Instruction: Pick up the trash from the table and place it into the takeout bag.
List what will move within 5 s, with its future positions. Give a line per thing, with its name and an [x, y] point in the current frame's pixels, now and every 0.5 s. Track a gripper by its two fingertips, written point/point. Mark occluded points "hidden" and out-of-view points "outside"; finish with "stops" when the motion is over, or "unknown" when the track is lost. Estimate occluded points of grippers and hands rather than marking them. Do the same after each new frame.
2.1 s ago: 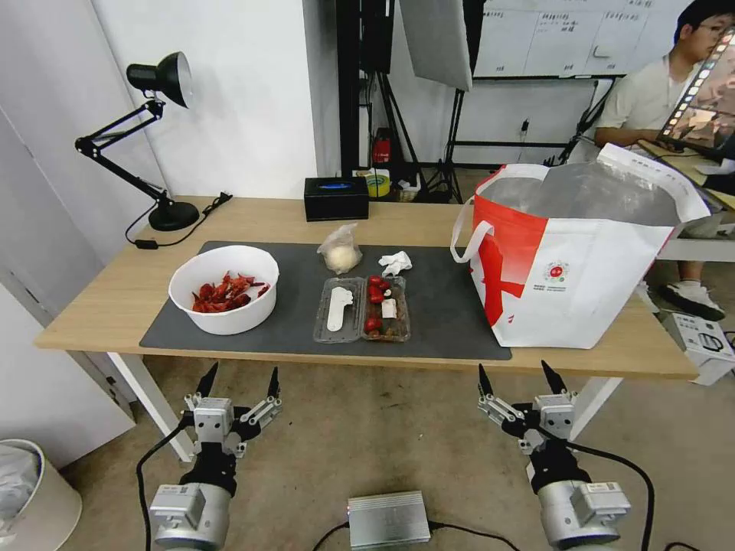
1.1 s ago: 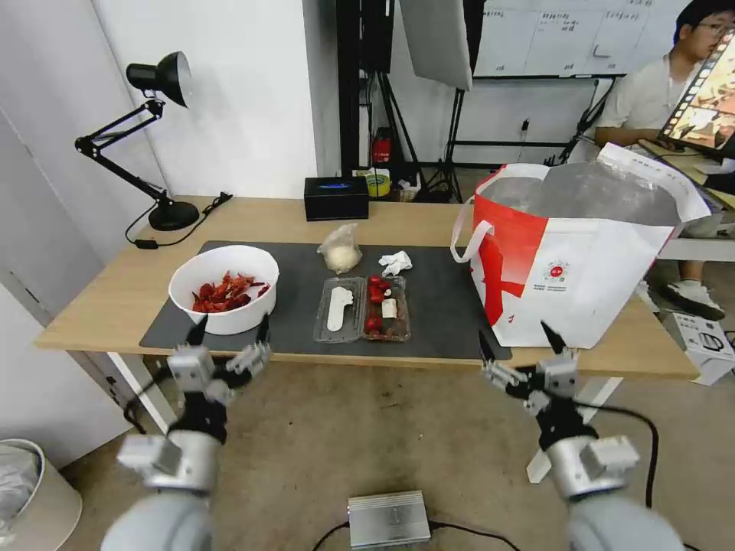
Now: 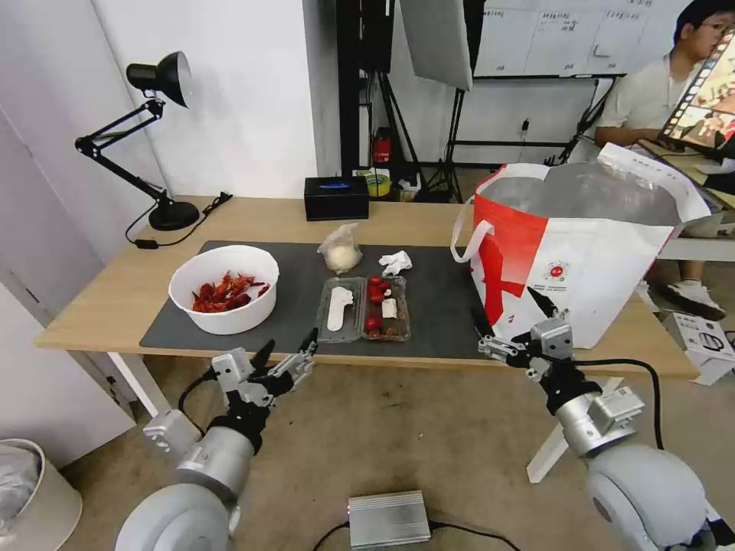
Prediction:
clear plastic box of cherry tomatoes: [363, 309] [363, 309] [363, 309] [363, 309] [363, 309] [363, 309] [364, 308] [365, 307] [366, 306] [371, 304] [382, 302]
robot's left gripper: [271, 344]/[315, 331] [326, 362]/[356, 334] [344, 361]/[369, 329] [358, 360]/[382, 327] [358, 347]/[381, 314] [354, 346]/[377, 313] [350, 344]/[372, 311] [345, 339]/[365, 305] [343, 330]/[363, 296] [344, 324]/[363, 289] [353, 314]/[373, 279]
robot's right gripper: [530, 292]/[473, 312] [532, 297]/[473, 317] [536, 303]/[477, 323] [540, 309]/[480, 329] [541, 314]/[481, 333] [539, 315]/[480, 334] [536, 317]/[477, 335] [531, 319]/[474, 337] stops

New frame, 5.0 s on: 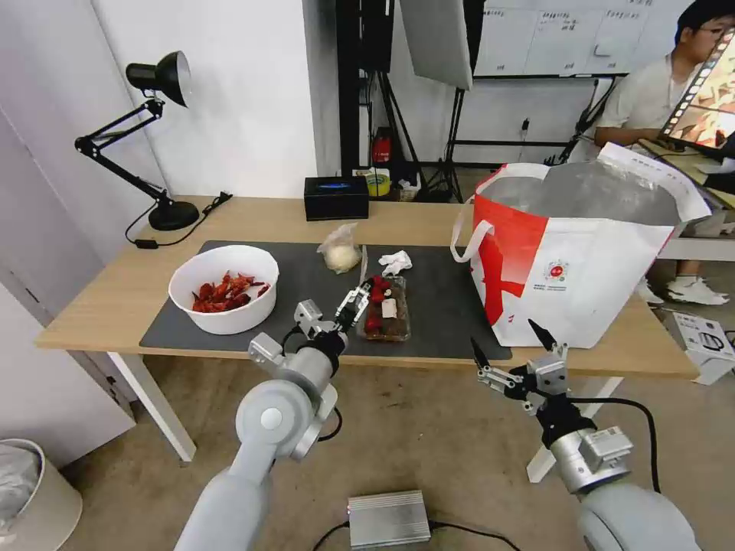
robot's left gripper: [353, 314]/[373, 279] [367, 315]/[388, 281] [380, 312]/[409, 291] [374, 307]/[391, 305] [380, 313]/[381, 313] [388, 317]/[389, 317] [383, 317]/[383, 317] [380, 320]/[380, 320] stops
robot's right gripper: [531, 324]/[474, 342] [534, 328]/[476, 346] [542, 332]/[482, 348] [544, 336]/[483, 351] [542, 334]/[483, 349] [540, 336]/[482, 349] [507, 319]/[465, 308] [469, 299]/[438, 277] [447, 298]/[415, 276] [432, 305]/[400, 284] [421, 289]/[389, 269]

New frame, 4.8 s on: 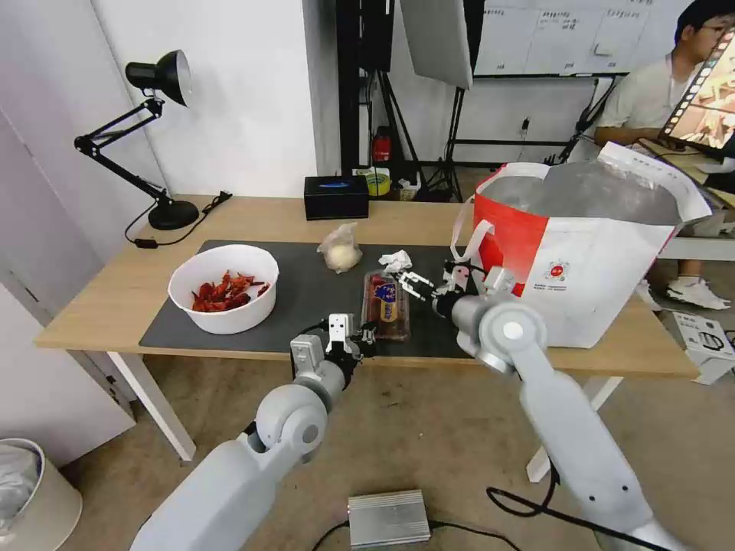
clear plastic box of cherry tomatoes: [386, 305] [386, 305] [386, 305] [386, 305] [386, 306] [386, 307] [387, 308] [387, 309] [398, 295] [411, 278] [427, 253]
robot's left gripper: [377, 321]/[378, 321] [376, 322]/[376, 322] [371, 320]/[371, 320] [372, 321]/[372, 321] [374, 322]/[374, 322] [373, 322]/[374, 322] [372, 322]/[372, 322] [364, 317]/[364, 317] [337, 316]/[343, 316] [318, 320]/[348, 319] [305, 325]/[351, 325]
robot's right gripper: [425, 295]/[393, 274] [418, 292]/[386, 271] [410, 295]/[377, 275] [408, 296]/[374, 276] [402, 297]/[369, 277] [401, 297]/[378, 284] [397, 295]/[392, 292] [396, 295]/[395, 295] [395, 293]/[395, 292] [400, 271]/[400, 271] [434, 227]/[434, 227]

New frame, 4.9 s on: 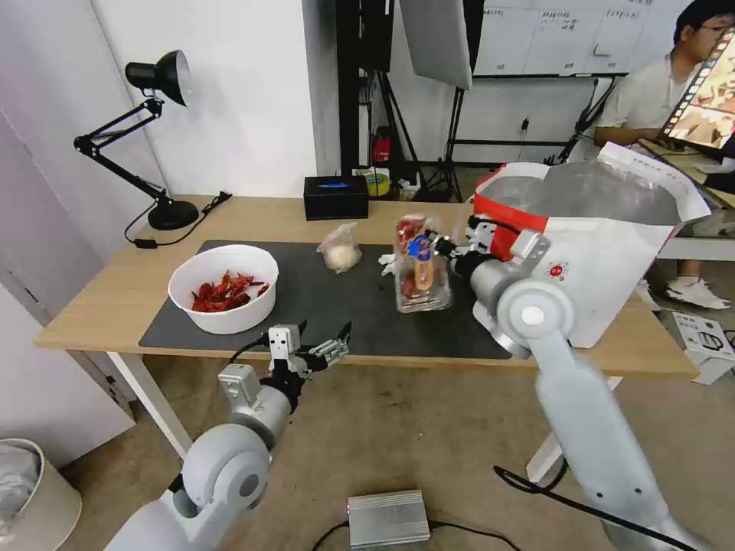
clear plastic box of cherry tomatoes: [421, 264] [451, 208] [494, 171] [523, 165] [552, 160] [570, 156] hidden hidden hidden hidden hidden
robot's left gripper: [304, 324]/[350, 323] [306, 329]/[352, 329] [306, 331]/[352, 331] [305, 337]/[351, 336] [306, 338]/[353, 336] [306, 340]/[352, 339] [305, 342]/[352, 339] [302, 341]/[349, 338] [294, 338]/[341, 334] [289, 338]/[337, 334] [283, 350]/[331, 349]
robot's right gripper: [424, 237]/[424, 237] [466, 174]/[466, 174] [509, 142]/[509, 141] [583, 106]/[583, 105] [612, 115]/[612, 114] [612, 134]/[607, 120] [615, 151]/[600, 109] [592, 153]/[571, 106] [491, 179]/[460, 164] [474, 261]/[430, 277] [487, 310]/[439, 325]

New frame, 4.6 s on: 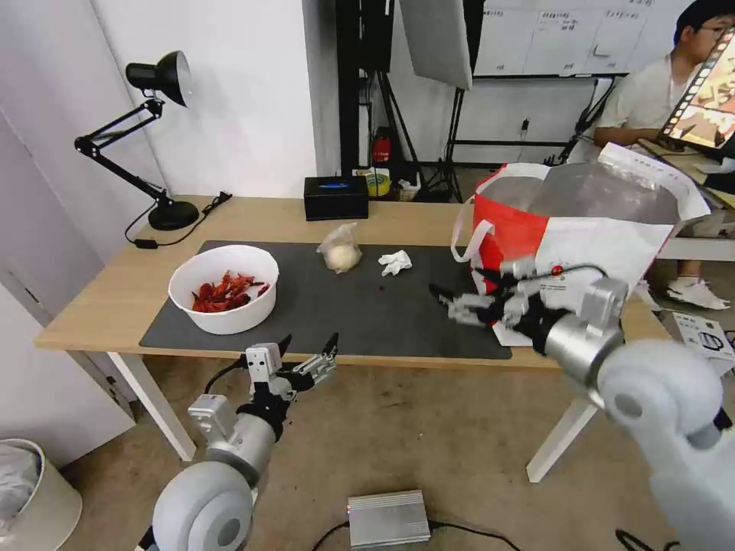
robot's left gripper: [288, 339]/[337, 335] [280, 352]/[329, 352] [264, 357]/[313, 359] [263, 365]/[311, 366] [257, 362]/[306, 365] [250, 362]/[301, 365] [264, 356]/[313, 360] [260, 359]/[310, 362] [252, 363]/[302, 366] [258, 364]/[308, 366] [258, 367]/[307, 369]
robot's right gripper: [477, 272]/[432, 290] [488, 318]/[440, 333] [484, 349]/[438, 365] [484, 356]/[437, 370] [487, 359]/[440, 370] [484, 350]/[437, 361] [470, 301]/[425, 310] [449, 275]/[408, 281] [434, 263]/[393, 267] [429, 250]/[389, 253] [420, 253]/[382, 255]

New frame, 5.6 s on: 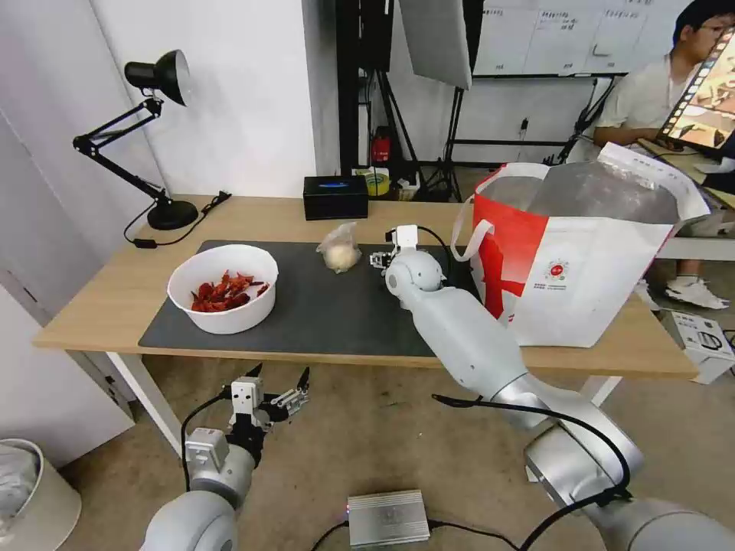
crumpled white tissue: hidden [395, 263] [397, 262] [399, 260] [402, 255] [409, 244] [431, 226] [475, 197] [512, 181] [548, 167] [583, 154]
robot's right gripper: [417, 253]/[379, 255] [418, 262]/[381, 264] [412, 263]/[384, 264] [405, 265]/[396, 265] [399, 254]/[399, 254] [405, 249]/[405, 249] [414, 236]/[414, 236] [461, 207]/[461, 207] [533, 155]/[533, 155] [579, 136]/[579, 136] [579, 157]/[578, 157]

